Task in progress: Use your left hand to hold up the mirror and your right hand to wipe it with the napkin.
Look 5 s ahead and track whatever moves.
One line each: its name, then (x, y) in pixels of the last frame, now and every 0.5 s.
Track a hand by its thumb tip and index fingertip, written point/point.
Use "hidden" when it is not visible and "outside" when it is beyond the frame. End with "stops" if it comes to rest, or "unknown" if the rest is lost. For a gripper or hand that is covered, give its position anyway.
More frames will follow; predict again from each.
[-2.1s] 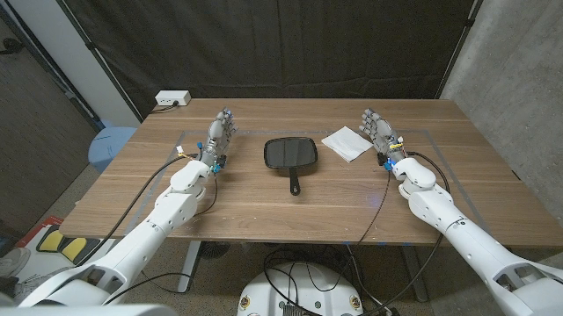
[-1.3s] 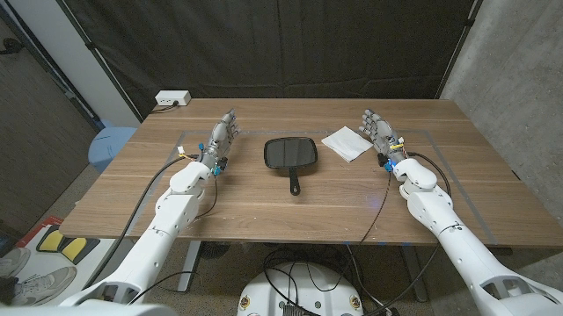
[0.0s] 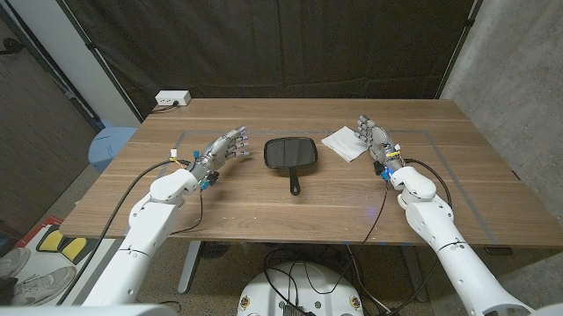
left robot hand: (245, 127)/(247, 136) (248, 133)/(252, 141) (253, 138)/(263, 152) (254, 140)/(267, 158) (258, 143)/(268, 166) (267, 149)/(277, 175) (280, 154)/(291, 180) (294, 158)/(306, 183) (309, 163)/(319, 186) (320, 166)/(333, 183) (319, 165)/(329, 173)

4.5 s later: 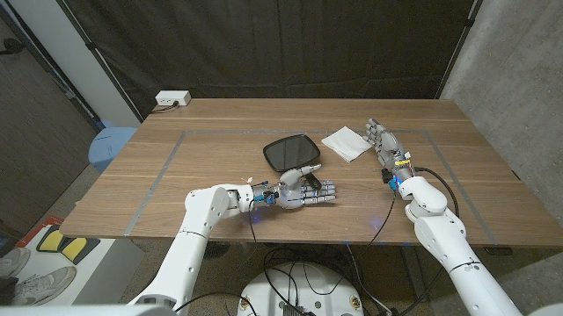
black hand mirror: (293, 157) (293, 157) (292, 157) (290, 156) (290, 153) (293, 148) (298, 141) (293, 132) (282, 127) (270, 123) (260, 120)
left robot hand: (320, 166)/(333, 183) (319, 165)/(329, 173) (313, 164)/(322, 167) (306, 163)/(316, 165) (305, 162)/(315, 166) (305, 160)/(315, 165) (304, 155)/(314, 162) (298, 147)/(308, 156) (288, 142)/(299, 151) (278, 138)/(289, 147) (269, 135)/(281, 143)
right robot hand: (371, 118)/(367, 125) (372, 119)/(367, 125) (372, 119)/(368, 126) (372, 119)/(368, 125) (372, 118)/(368, 125) (372, 118)/(368, 124) (371, 116)/(368, 122) (365, 116)/(362, 121) (354, 121)/(356, 120) (342, 127)/(349, 119) (333, 133)/(344, 119)

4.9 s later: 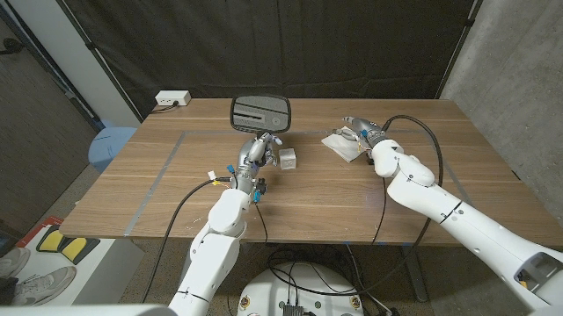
black hand mirror: (260, 120) (257, 120) (254, 120) (251, 119) (251, 119) (251, 119) (252, 119) (256, 120) (265, 122) (278, 121) (292, 118)
white napkin: (347, 144) (346, 144) (345, 144) (345, 144) (345, 144) (345, 144) (345, 141) (347, 124) (349, 114) (351, 109) (351, 104)
left robot hand: (269, 135)/(281, 143) (266, 135)/(279, 142) (263, 134)/(276, 141) (259, 133)/(273, 140) (259, 133)/(273, 140) (259, 133)/(273, 140) (260, 133)/(273, 140) (263, 133)/(277, 142) (270, 133)/(282, 143) (280, 133)/(290, 144) (289, 130)/(297, 143)
right robot hand: (333, 132)/(344, 118) (333, 136)/(344, 123) (334, 140)/(343, 128) (334, 145)/(343, 133) (335, 144)/(344, 134) (336, 144)/(344, 136) (337, 139)/(346, 134) (340, 119)/(349, 115) (343, 107)/(352, 103) (346, 102)/(355, 97) (346, 97)/(356, 93)

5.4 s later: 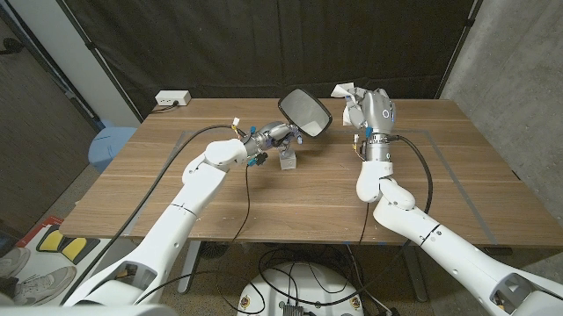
black hand mirror: (302, 117) (311, 119) (314, 119) (314, 117) (313, 114) (314, 113) (315, 111) (316, 111) (317, 111) (316, 115) (314, 117)
white napkin: (349, 102) (343, 101) (336, 108) (332, 112) (329, 113) (326, 112) (323, 110) (318, 111) (315, 111) (317, 110) (323, 110)
left robot hand: (296, 128)/(301, 142) (301, 130)/(304, 144) (304, 128)/(306, 143) (303, 125)/(306, 140) (303, 123)/(307, 137) (304, 121)/(308, 135) (305, 119)/(309, 133) (306, 118)/(310, 132) (307, 118)/(310, 133) (304, 121)/(308, 137) (302, 124)/(307, 139)
right robot hand: (345, 95)/(355, 90) (339, 95)/(349, 90) (332, 103)/(341, 97) (328, 107)/(338, 102) (325, 109)/(335, 104) (322, 108)/(332, 103) (318, 107)/(329, 101) (312, 108)/(322, 102) (307, 108)/(318, 102) (309, 107)/(320, 101) (317, 107)/(327, 101)

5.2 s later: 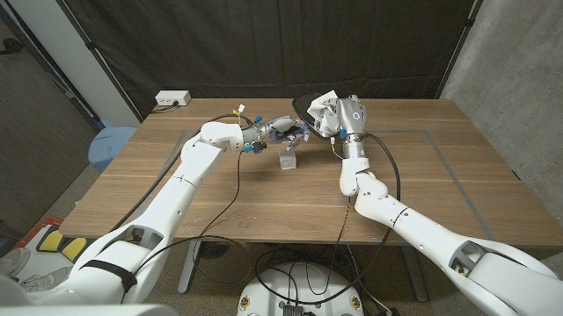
black hand mirror: (314, 118) (313, 116) (311, 113) (306, 115) (299, 119) (289, 131) (284, 144) (282, 153) stops
white napkin: (326, 111) (331, 108) (342, 98) (356, 95) (369, 101) (376, 113) (380, 124) (381, 133) (383, 142) (387, 146) (389, 145)
left robot hand: (302, 125)/(306, 140) (301, 123)/(306, 139) (298, 120)/(305, 136) (295, 122)/(302, 136) (290, 126)/(299, 139) (283, 138)/(293, 147) (280, 150)/(291, 158) (277, 157)/(293, 165) (275, 160)/(291, 168) (280, 159)/(292, 169) (284, 156)/(294, 169)
right robot hand: (320, 107)/(331, 101) (325, 105)/(336, 99) (338, 95)/(347, 89) (352, 92)/(362, 86) (364, 97)/(374, 91) (371, 109)/(381, 104) (374, 121)/(385, 117) (373, 130)/(385, 126) (370, 139)/(383, 133) stops

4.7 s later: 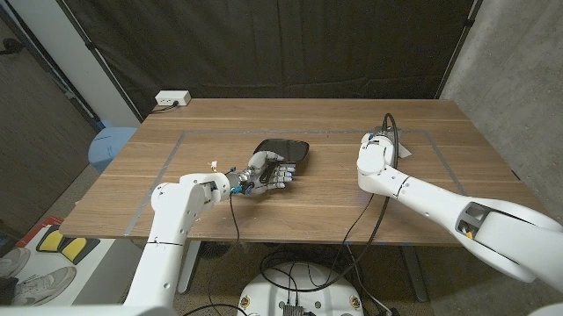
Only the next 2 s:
left robot hand: (283, 158)/(295, 169) (284, 154)/(293, 170) (283, 153)/(290, 171) (278, 161)/(281, 169) (271, 161)/(270, 166)
right robot hand: (369, 142)/(382, 136) (367, 141)/(380, 134) (365, 140)/(378, 131) (361, 139)/(372, 127) (359, 137)/(370, 122)

